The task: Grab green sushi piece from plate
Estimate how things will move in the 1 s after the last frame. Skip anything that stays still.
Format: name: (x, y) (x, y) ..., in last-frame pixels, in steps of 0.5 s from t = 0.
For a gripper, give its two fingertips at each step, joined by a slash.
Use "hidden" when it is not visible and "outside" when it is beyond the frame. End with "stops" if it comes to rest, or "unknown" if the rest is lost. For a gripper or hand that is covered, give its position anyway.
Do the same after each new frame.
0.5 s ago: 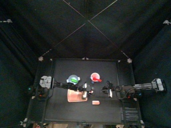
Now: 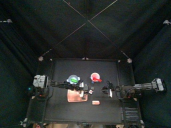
left gripper: (88, 90)/(87, 94) (85, 91)/(84, 95) (85, 91)/(84, 95)

